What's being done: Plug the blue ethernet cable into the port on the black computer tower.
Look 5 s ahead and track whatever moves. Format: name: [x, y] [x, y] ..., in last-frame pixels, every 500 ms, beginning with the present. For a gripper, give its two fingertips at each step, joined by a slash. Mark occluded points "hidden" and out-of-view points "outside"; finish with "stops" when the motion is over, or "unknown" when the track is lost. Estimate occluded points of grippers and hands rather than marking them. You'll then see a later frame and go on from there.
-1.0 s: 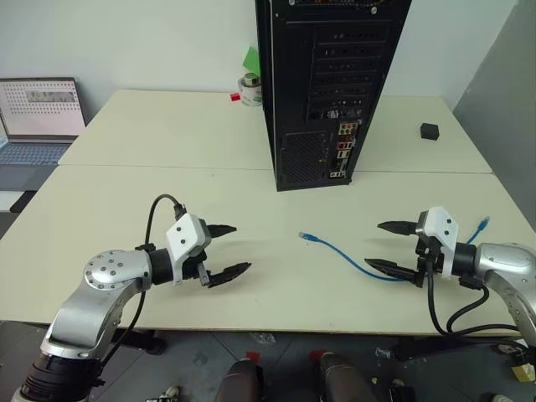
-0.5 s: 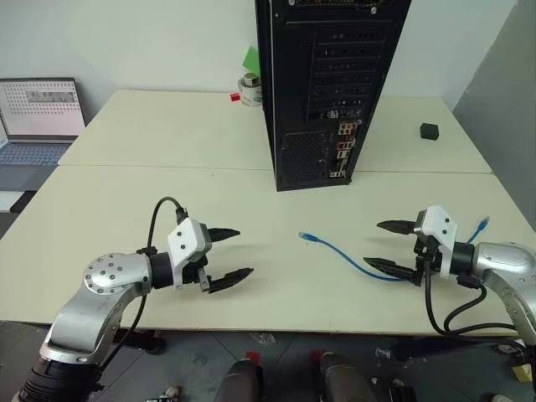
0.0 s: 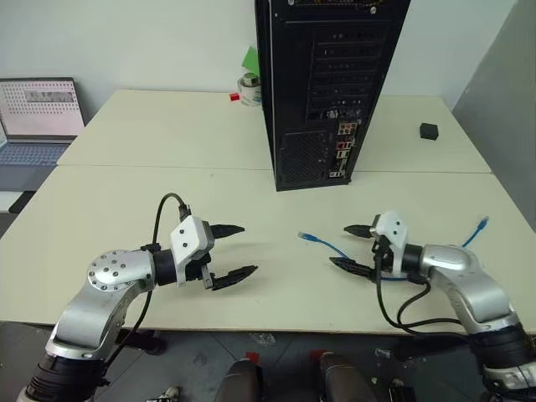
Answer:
blue ethernet cable: [397, 260] [397, 260] [397, 260] [383, 259] [378, 261] stops
left gripper: [245, 229]/[258, 266] [244, 235]/[255, 273] [248, 234]/[258, 271] [264, 230]/[271, 266] [271, 241]/[271, 265] [272, 251]/[273, 255] [275, 244]/[276, 260] [278, 241]/[279, 261] [279, 247]/[279, 258] [280, 246]/[280, 254] [286, 237]/[286, 246]
right gripper: [343, 229]/[329, 258] [319, 228]/[307, 251] [316, 236]/[314, 241] [297, 240]/[296, 246] [291, 247]/[291, 253] [289, 246]/[288, 253] [288, 247]/[287, 253] [287, 247]/[286, 254] [287, 247]/[286, 254] [291, 242]/[289, 254] [303, 222]/[300, 252]

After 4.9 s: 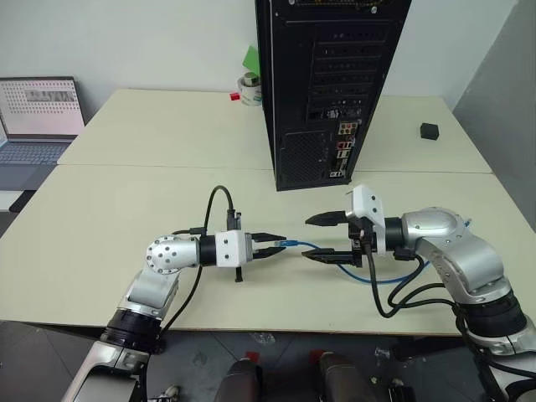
blue ethernet cable: [376, 260] [375, 257] [374, 255] [373, 253] [380, 245] [399, 227] [404, 223] [404, 224] [404, 224] [402, 222] [394, 219]
left gripper: [286, 238]/[286, 247] [285, 234]/[284, 243] [284, 229]/[282, 239] [283, 226]/[281, 235] [271, 197]/[283, 226] [265, 162]/[288, 186] [262, 154]/[287, 175] [261, 153]/[286, 174] [261, 153]/[286, 174] [264, 153]/[289, 174] [269, 154]/[296, 177]
right gripper: [305, 222]/[301, 253] [298, 225]/[296, 246] [291, 227]/[290, 240] [286, 229]/[286, 234] [305, 207]/[305, 211] [339, 161]/[339, 165] [345, 151]/[345, 155] [345, 150]/[345, 155] [345, 150]/[345, 154] [346, 149]/[346, 153] [341, 147]/[341, 151]

